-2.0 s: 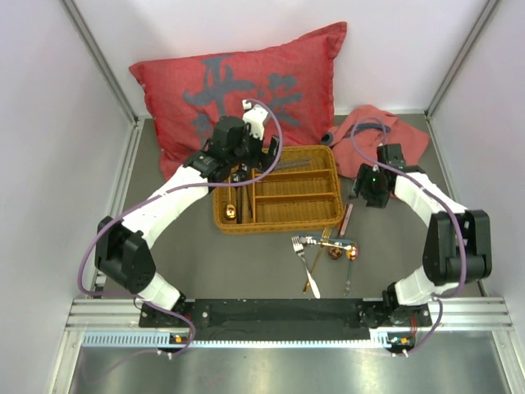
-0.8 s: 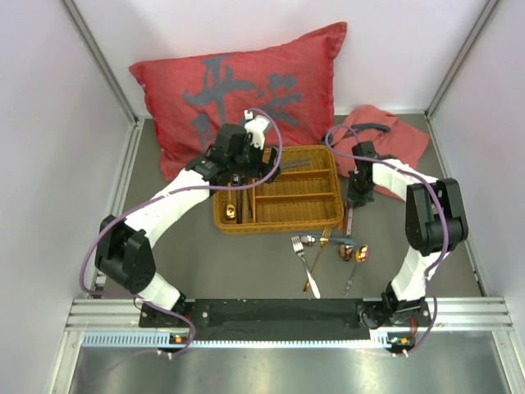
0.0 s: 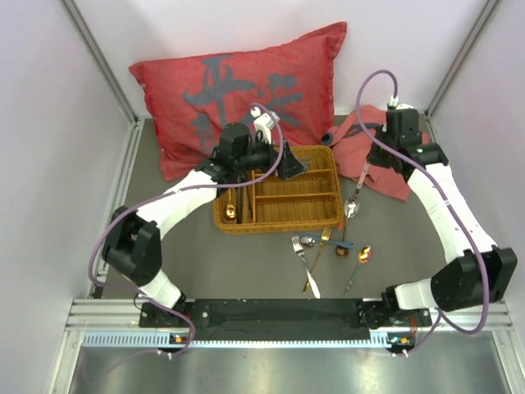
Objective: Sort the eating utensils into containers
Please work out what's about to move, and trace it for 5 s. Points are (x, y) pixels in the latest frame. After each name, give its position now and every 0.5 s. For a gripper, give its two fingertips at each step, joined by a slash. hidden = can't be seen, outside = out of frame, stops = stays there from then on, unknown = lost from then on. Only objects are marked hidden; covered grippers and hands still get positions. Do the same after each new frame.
pink-handled spoon: (357, 191) (342, 189) (336, 193) (285, 172) (243, 178) (247, 199) stops
robot's left gripper: (290, 163)/(307, 169) (330, 173)/(344, 182) (349, 187)/(349, 187) (294, 171)/(295, 171) (252, 165)/(253, 165) (231, 183)/(252, 180) (231, 174)/(253, 172) (232, 173)/(254, 172) (234, 185)/(255, 184) (237, 183)/(257, 183) (238, 189)/(258, 189)
robot's right gripper: (371, 157)/(371, 157) (360, 153)/(361, 154) (351, 154)/(353, 155) (340, 155)/(367, 164) (344, 175)/(372, 182) (350, 197)/(376, 204) (350, 204)/(367, 208) (349, 214)/(360, 217) (359, 230)/(371, 234) (357, 257)/(371, 263) (357, 260)/(371, 267)

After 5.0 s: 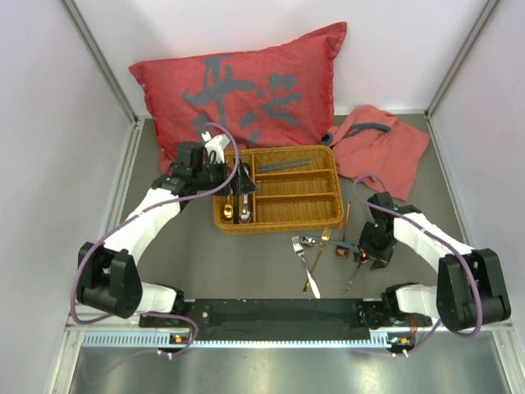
gold spoon with silver handle: (358, 267) (361, 267) (352, 233) (332, 195) (276, 189) (245, 188) (240, 197) stops
robot's left gripper: (238, 189)/(258, 188) (239, 188)/(258, 188) (245, 190)/(263, 189) (241, 174)/(261, 172) (209, 168)/(231, 162) (204, 170)/(227, 164) (206, 176)/(228, 171) (209, 180)/(230, 175) (210, 182)/(231, 177) (209, 186)/(231, 181) (208, 186)/(230, 182)
robot's right gripper: (357, 260)/(371, 267) (363, 261)/(363, 261) (357, 225)/(358, 225) (331, 187)/(332, 187) (265, 180)/(265, 180) (243, 182)/(244, 182) (240, 181)/(261, 183) (280, 223)/(304, 217) (296, 267)/(315, 258) (302, 267)/(307, 264) (300, 261)/(300, 260)

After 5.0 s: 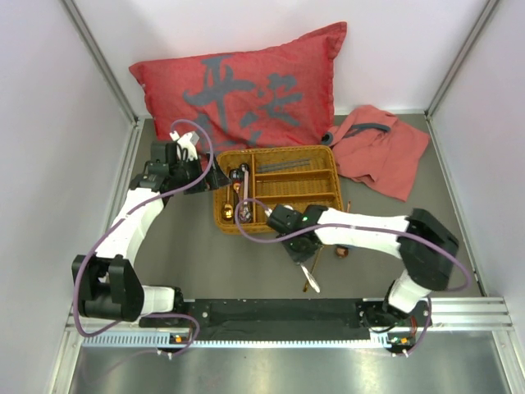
silver fork: (301, 263) (286, 229) (289, 191) (290, 173) (287, 175) (281, 187) (284, 191) stops
robot's left gripper: (208, 186)/(230, 182) (208, 187)/(229, 183) (207, 188)/(229, 184) (207, 190)/(229, 186) (208, 190)/(230, 186) (208, 191)/(230, 187) (208, 189)/(230, 185) (211, 189)/(232, 184) (226, 199)/(245, 196) (266, 245)/(282, 244) (292, 251)/(303, 249)
robot's right gripper: (300, 260)/(300, 260) (284, 226)/(284, 226) (286, 180)/(286, 180) (287, 172)/(287, 172) (291, 171)/(291, 171) (287, 182)/(291, 169) (298, 154)/(322, 132) (328, 174)/(356, 170) (339, 205)/(365, 208) (335, 202)/(362, 206) (335, 199)/(363, 203)

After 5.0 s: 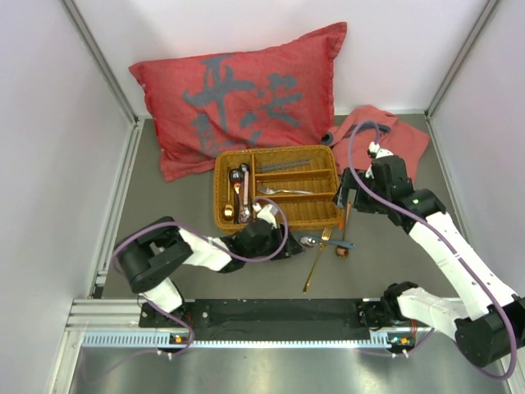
small silver spoon: (322, 242) (322, 242) (326, 241) (320, 242) (303, 228) (263, 195) (241, 188) (235, 189) (237, 196) (241, 192) hidden
robot's left gripper: (294, 251)/(304, 249) (303, 246)/(310, 244) (306, 241)/(306, 241) (300, 244)/(300, 244) (283, 226)/(283, 226) (238, 188)/(238, 188) (220, 180)/(220, 180) (226, 176)/(226, 176) (213, 162)/(236, 176) (236, 164)/(260, 176) (285, 199)/(305, 217)
robot's right gripper: (335, 198)/(363, 203) (336, 198)/(365, 202) (333, 202)/(361, 205) (332, 205)/(359, 207) (326, 207)/(352, 207) (321, 200)/(346, 200) (316, 198)/(341, 197) (315, 199)/(339, 198) (317, 213)/(342, 213) (327, 217)/(353, 219) (329, 228)/(351, 231)

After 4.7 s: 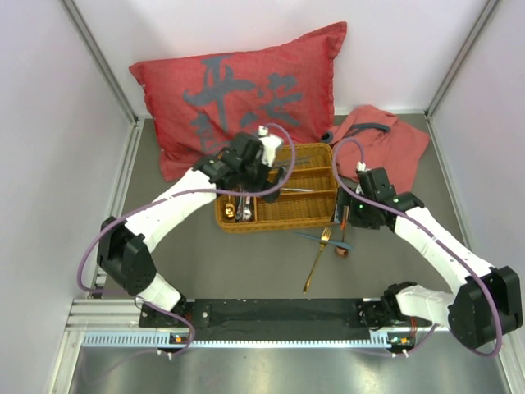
blue knife: (324, 240) (324, 240) (322, 240) (313, 248) (307, 253) (313, 255) (312, 220) (300, 128) (300, 146) (294, 147) (301, 164)
copper spoon: (345, 233) (345, 233) (345, 233) (345, 233) (342, 247) (341, 251) stops
gold fork: (317, 259) (317, 259) (316, 259) (312, 261) (307, 265) stops
robot's left gripper: (255, 182)/(279, 196) (287, 203)/(308, 219) (283, 206)/(304, 222) (277, 200)/(299, 216) (243, 189)/(270, 194) (234, 195)/(261, 199) (241, 174)/(268, 180) (222, 150)/(249, 147) (210, 156)/(237, 150) (209, 152)/(236, 148) (206, 152)/(234, 148)
robot's right gripper: (333, 220)/(357, 224) (326, 231)/(346, 234) (309, 239)/(328, 239) (306, 248)/(318, 246) (307, 250)/(308, 250) (309, 253)/(309, 253) (309, 220)/(310, 220) (299, 123)/(299, 123) (300, 142)/(301, 143) (295, 143)/(295, 143) (301, 157)/(302, 156)

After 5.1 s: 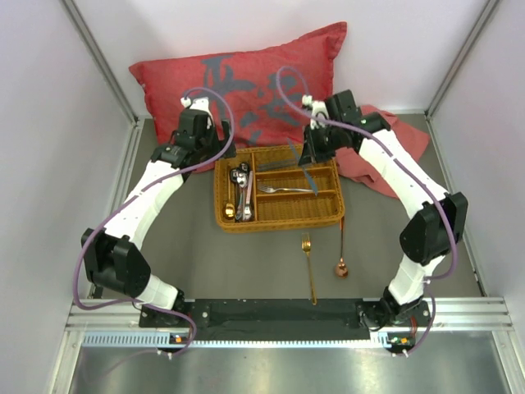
blue knife: (303, 167) (310, 182) (303, 192) (294, 209) (290, 217) stops
copper spoon: (341, 251) (341, 251) (341, 251) (341, 251) (341, 251) (341, 251) (341, 251) (340, 252) (337, 256) (345, 254) (337, 218)
robot's left gripper: (206, 152)/(234, 148) (206, 156)/(233, 151) (203, 156)/(230, 150) (202, 156)/(230, 150) (203, 162)/(230, 155) (206, 180)/(232, 173) (207, 192)/(232, 184) (205, 196)/(230, 188) (199, 197)/(225, 189) stops
robot's right gripper: (301, 164)/(301, 164) (309, 183)/(309, 182) (298, 192)/(298, 192) (292, 204)/(295, 193) (307, 168)/(332, 148) (331, 231)/(362, 227) (337, 255)/(350, 256) (336, 248)/(343, 249) (338, 252)/(338, 252) (346, 251)/(347, 251) (336, 213)/(337, 214)

